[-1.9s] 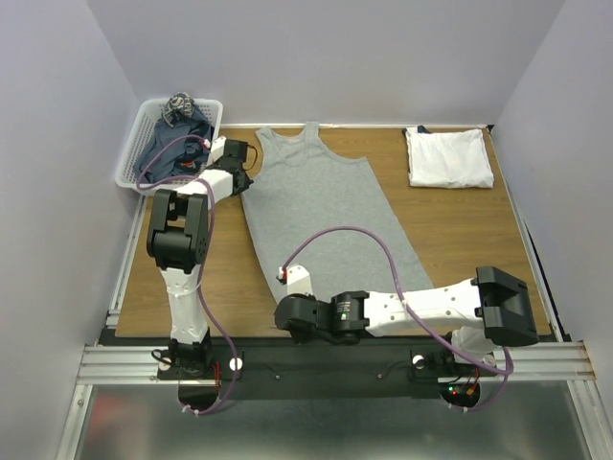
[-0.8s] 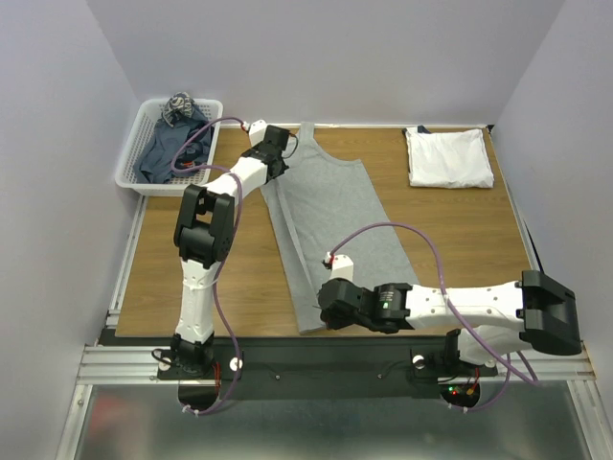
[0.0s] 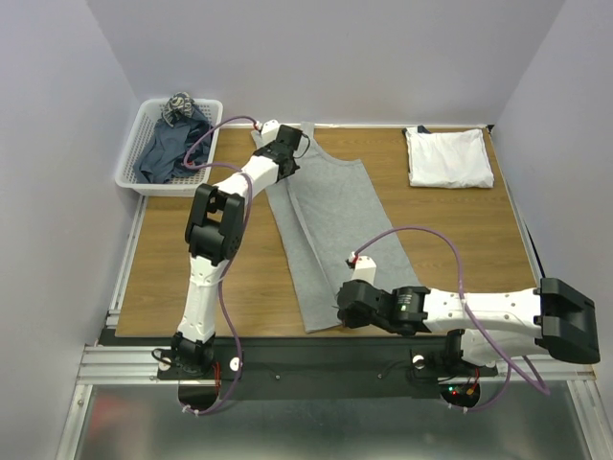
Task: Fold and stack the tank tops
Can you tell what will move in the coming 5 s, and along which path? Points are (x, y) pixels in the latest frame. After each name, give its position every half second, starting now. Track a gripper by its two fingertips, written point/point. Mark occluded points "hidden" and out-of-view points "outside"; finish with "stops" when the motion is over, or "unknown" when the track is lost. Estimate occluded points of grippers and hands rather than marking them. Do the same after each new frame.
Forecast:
grey tank top: (337, 230) (337, 230) (337, 230) (337, 230) (325, 233) (314, 235) stops
robot's left gripper: (285, 171)/(285, 171) (289, 175)/(289, 175) (289, 173)/(299, 168) (288, 170)/(289, 169) (273, 178)/(274, 177) (269, 173)/(272, 171) (264, 152)/(275, 146) (321, 220)/(331, 218) (342, 264)/(352, 265) (365, 293)/(378, 295) (377, 314)/(390, 318)
robot's right gripper: (340, 314)/(340, 314) (343, 315)/(343, 315) (341, 316)/(349, 315) (323, 303)/(332, 301) (293, 312)/(300, 310) (262, 318)/(269, 315) (296, 239)/(307, 238) (362, 173)/(371, 176) (353, 174)/(361, 177) (356, 175)/(359, 176) (358, 176)/(359, 176)

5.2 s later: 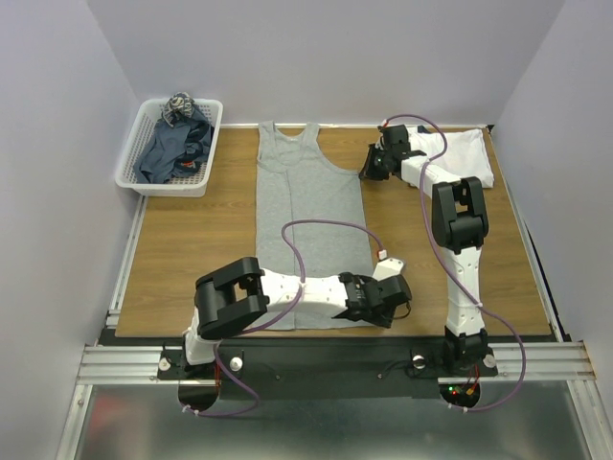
grey tank top: (312, 235) (312, 235) (315, 236) (315, 236) (315, 236) (315, 236) (315, 236) (315, 236) (331, 232) (333, 230) (328, 228)
robot's left gripper: (378, 316)/(390, 320) (380, 320)/(385, 322) (391, 323)/(391, 323) (384, 321)/(384, 321) (373, 317)/(373, 317) (376, 316)/(376, 316) (376, 316)/(376, 316) (386, 314)/(386, 314) (398, 317)/(398, 317) (377, 318)/(377, 318) (360, 319)/(360, 319)
robot's right gripper: (358, 176)/(359, 176) (359, 175)/(360, 175) (366, 176)/(366, 176) (377, 175)/(377, 175) (369, 174)/(374, 176) (357, 176)/(362, 177) (353, 174)/(357, 175) (361, 172)/(361, 172) (383, 172)/(383, 172) (380, 172)/(380, 172) (372, 168)/(372, 168)

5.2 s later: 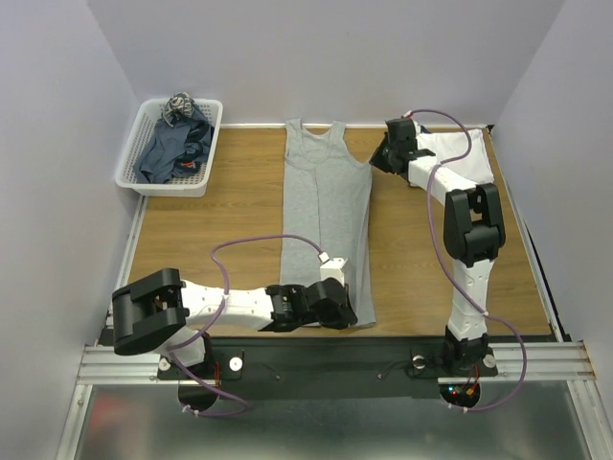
robot's left gripper: (357, 319)/(357, 319) (347, 321)/(347, 321) (339, 324)/(339, 324) (333, 324)/(333, 324) (326, 325)/(326, 325) (323, 324)/(326, 324) (309, 312)/(318, 311) (279, 296)/(290, 291) (274, 319)/(287, 312) (274, 321)/(285, 315) (277, 322)/(282, 320)
robot's right gripper: (373, 160)/(373, 160) (359, 156)/(359, 156) (342, 162)/(342, 162) (331, 160)/(331, 160) (328, 165)/(328, 165) (322, 163)/(325, 164) (322, 172)/(330, 175) (342, 253)/(354, 255) (357, 302)/(372, 306) (351, 318)/(364, 321) (352, 324)/(363, 328)

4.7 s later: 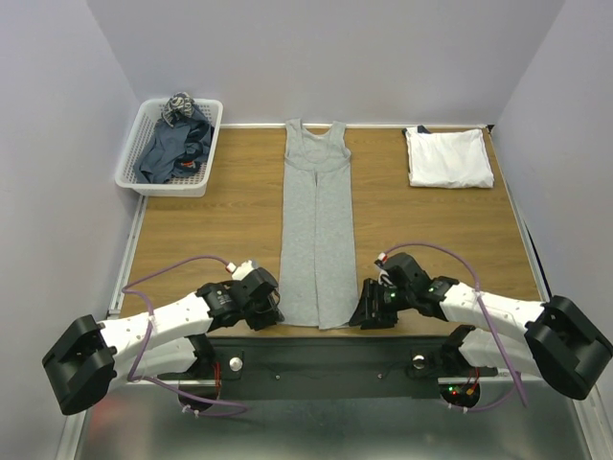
grey tank top: (319, 228) (319, 228) (319, 228) (318, 230) (317, 235) (316, 240) (314, 223) (313, 211) (312, 204) (311, 199) (311, 198)
robot's left gripper: (275, 321)/(283, 317) (278, 322)/(281, 320) (278, 322)/(281, 321) (279, 322)/(281, 321) (286, 334)/(288, 333) (296, 339)/(298, 338) (288, 277)/(289, 276) (282, 235)/(284, 235) (285, 206)/(287, 205) (276, 196)/(283, 193) (269, 194)/(279, 188)
robot's right gripper: (351, 325)/(363, 329) (354, 320)/(367, 325) (355, 317)/(365, 321) (355, 318)/(360, 321) (361, 325)/(361, 325) (360, 323)/(360, 323) (349, 268)/(349, 268) (341, 234)/(341, 234) (341, 206)/(341, 206) (335, 187)/(340, 187) (327, 179)/(350, 182)

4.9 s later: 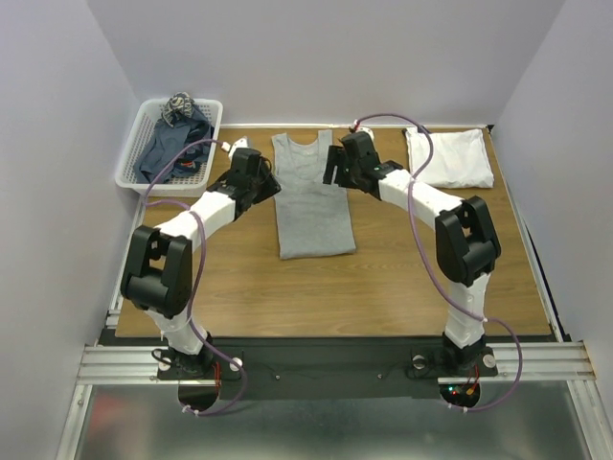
grey tank top: (311, 198) (311, 198) (311, 198) (311, 198) (311, 198) (314, 206) (317, 249) (315, 263) (313, 253) (310, 242) (306, 229)
robot's left gripper: (269, 192)/(280, 186) (276, 257)/(290, 249) (279, 258)/(292, 249) (276, 260)/(287, 252) (281, 257)/(287, 252) (290, 258)/(290, 258) (305, 316)/(305, 316) (312, 339)/(312, 339) (294, 272)/(294, 272) (287, 233)/(287, 233) (276, 211)/(276, 211)
robot's right gripper: (326, 177)/(349, 181) (353, 240)/(373, 244) (350, 246)/(369, 251) (350, 247)/(363, 251) (352, 249)/(357, 251) (350, 256)/(351, 256) (362, 301)/(362, 301) (363, 306)/(363, 306) (357, 261)/(357, 261) (345, 218)/(345, 218) (340, 194)/(340, 194)

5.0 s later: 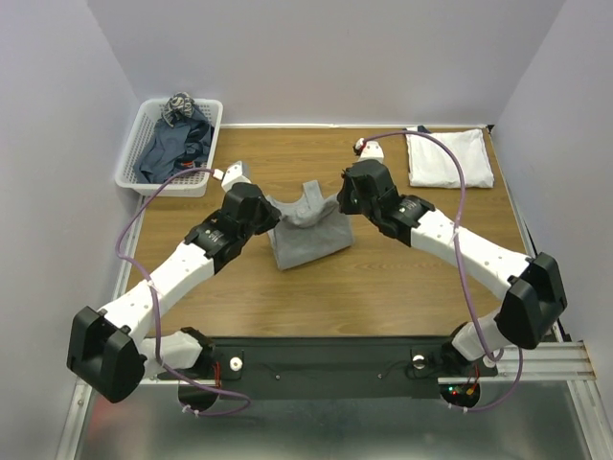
grey tank top: (306, 230) (303, 217) (302, 217) (319, 232) (331, 239) (336, 235) (333, 212) (331, 202) (330, 201) (331, 202) (335, 212)
robot's left gripper: (277, 212)/(277, 212) (275, 197)/(275, 197) (296, 250)/(296, 250) (327, 301)/(327, 301) (317, 247)/(317, 247) (304, 216)/(304, 216) (305, 177)/(305, 177) (285, 166)/(301, 157) (286, 198)/(295, 194) (293, 225)/(298, 223) (325, 245)/(327, 244)
robot's right gripper: (340, 195)/(340, 195) (333, 182)/(333, 182) (352, 215)/(352, 215) (362, 243)/(362, 243) (367, 220)/(367, 220) (366, 201)/(366, 201) (361, 172)/(361, 172) (356, 160)/(379, 167) (361, 210)/(380, 215) (365, 225)/(381, 230) (366, 206)/(381, 212)

